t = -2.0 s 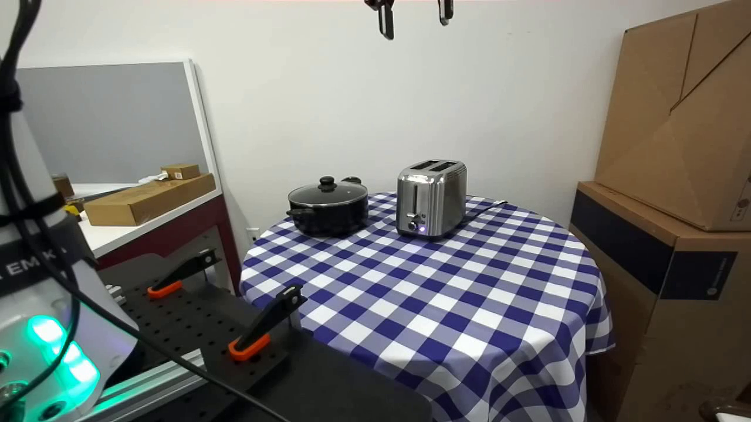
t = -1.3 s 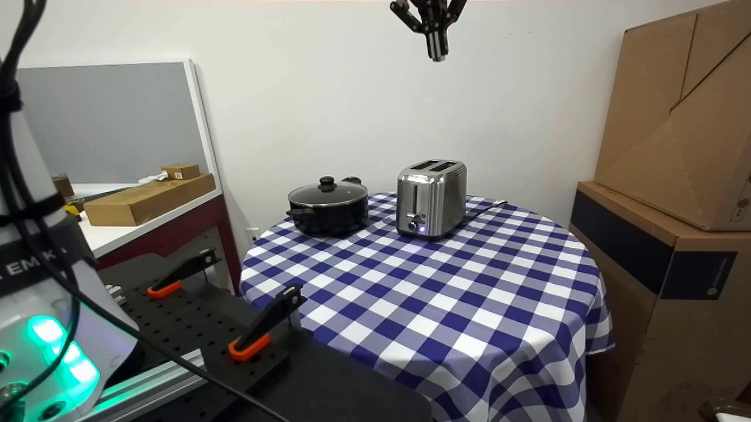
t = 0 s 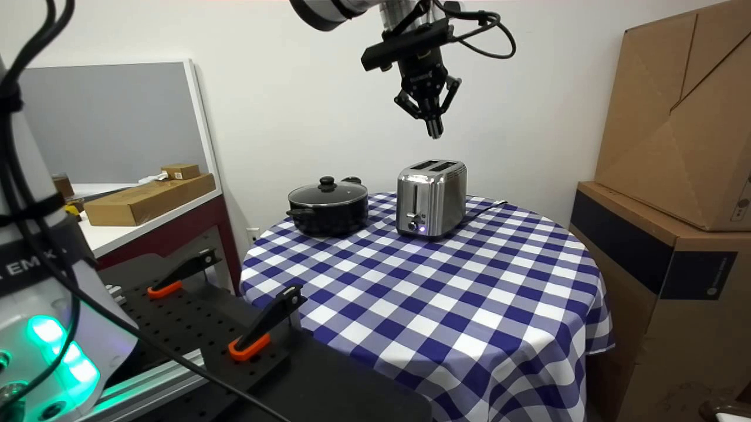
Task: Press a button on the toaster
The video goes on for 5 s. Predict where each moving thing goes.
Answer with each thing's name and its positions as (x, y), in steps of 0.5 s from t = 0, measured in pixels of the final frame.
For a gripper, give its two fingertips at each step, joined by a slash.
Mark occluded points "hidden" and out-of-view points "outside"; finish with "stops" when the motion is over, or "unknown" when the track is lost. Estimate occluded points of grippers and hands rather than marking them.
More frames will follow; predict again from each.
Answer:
gripper: (439, 138)/(438, 138) (437, 161)/(437, 161) (433, 183)/(433, 183) (430, 206)/(430, 206) (431, 220)/(431, 220) (424, 225)/(424, 225) (422, 229)/(422, 229) (420, 231)/(420, 231) (420, 230)/(420, 230) (420, 232)/(420, 232) (420, 242)/(420, 242)

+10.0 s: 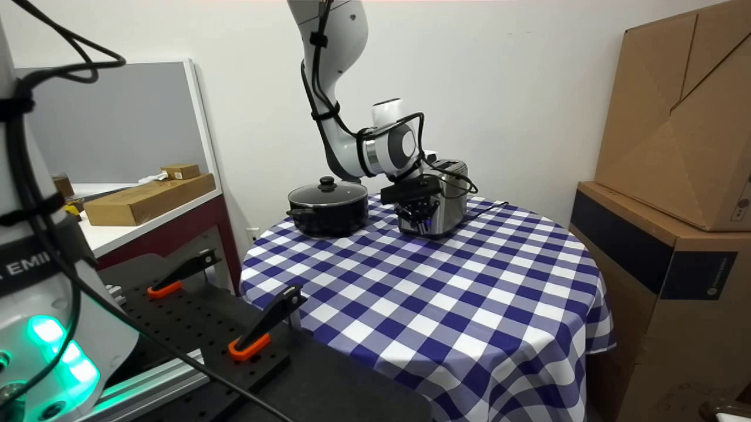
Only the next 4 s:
gripper: (424, 232)/(424, 232) (424, 231)/(424, 231) (424, 232)/(424, 232) (426, 229)/(426, 229) (417, 234)/(417, 234) (415, 230)/(414, 230) (425, 209)/(425, 209) (428, 167)/(427, 167) (408, 136)/(408, 136)

